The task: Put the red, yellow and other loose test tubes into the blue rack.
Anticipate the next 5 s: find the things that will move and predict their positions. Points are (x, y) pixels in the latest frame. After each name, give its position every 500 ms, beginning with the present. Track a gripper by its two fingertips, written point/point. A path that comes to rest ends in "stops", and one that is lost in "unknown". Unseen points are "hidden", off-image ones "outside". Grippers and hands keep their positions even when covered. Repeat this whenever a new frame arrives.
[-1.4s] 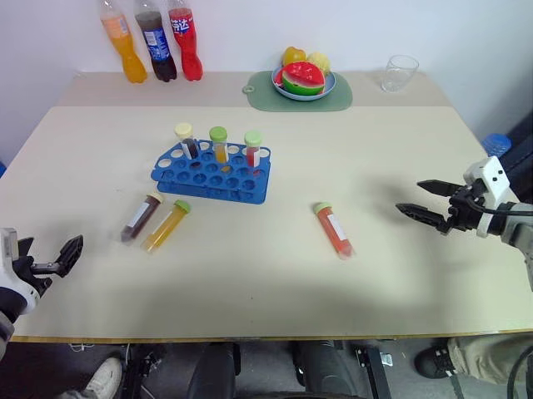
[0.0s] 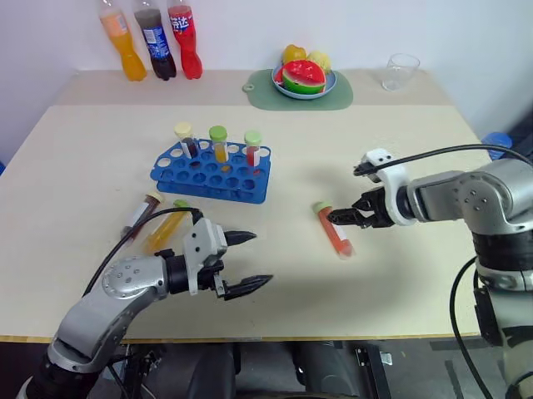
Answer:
red test tube with green cap: (334, 230) (333, 234) (295, 176) (254, 156) (245, 162) (244, 168) (249, 175) (246, 176) (251, 176) (259, 175) (258, 175)
yellow test tube with green cap: (167, 226) (167, 226) (167, 226) (167, 226) (167, 226) (167, 226) (167, 226) (163, 227) (160, 201) (156, 159) (196, 144)
dark brown test tube with cream cap: (141, 218) (141, 218) (141, 218) (141, 218) (141, 218) (141, 218) (141, 218) (137, 220) (142, 217) (151, 212) (150, 212)
left gripper: (257, 235)/(273, 276) (258, 250)/(274, 294) (199, 201)/(230, 224) (180, 189)/(216, 201) (182, 192)/(217, 205) (183, 194)/(219, 207) (167, 183)/(206, 191) (157, 203)/(188, 216) (153, 190)/(179, 199) (145, 151)/(169, 154) (185, 139)/(207, 137)
right gripper: (327, 217)/(351, 207) (321, 225)/(333, 212) (285, 172)/(301, 162) (244, 153)/(262, 145) (234, 158)/(252, 151) (233, 164)/(249, 156) (242, 151)/(270, 124) (258, 220)/(268, 176) (260, 239)/(268, 197) (258, 237)/(273, 200) (255, 235)/(273, 201)

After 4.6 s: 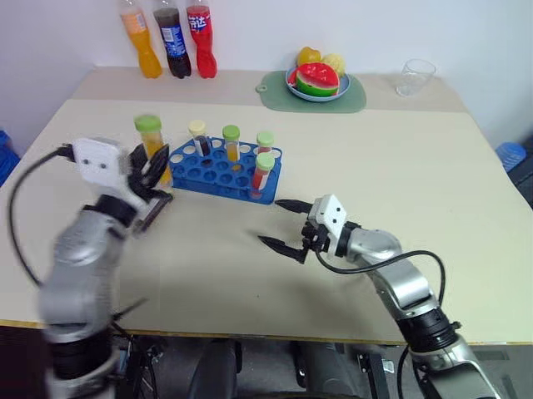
yellow test tube with green cap: (155, 150) (206, 143) (220, 151) (221, 153) (222, 156) (223, 160) (221, 165) (218, 170) (218, 170) (224, 168) (227, 168)
dark brown test tube with cream cap: (153, 211) (149, 213) (149, 213) (149, 213) (149, 213) (149, 213) (148, 213) (146, 213) (140, 212) (120, 143) (161, 133)
left gripper: (143, 144)/(167, 145) (195, 137)/(217, 136) (209, 145)/(230, 144) (210, 147)/(231, 145) (210, 150)/(230, 149) (211, 154)/(230, 153) (166, 159)/(193, 163) (110, 170)/(145, 181) (133, 193)/(153, 203) (109, 129)/(129, 129) (148, 121)/(168, 120)
right gripper: (257, 236)/(274, 201) (255, 234)/(272, 201) (259, 229)/(277, 198) (258, 232)/(276, 199) (258, 232)/(275, 199) (257, 232)/(275, 199) (262, 225)/(280, 191) (268, 220)/(285, 182) (261, 242)/(273, 199) (258, 242)/(271, 201) (258, 235)/(273, 197)

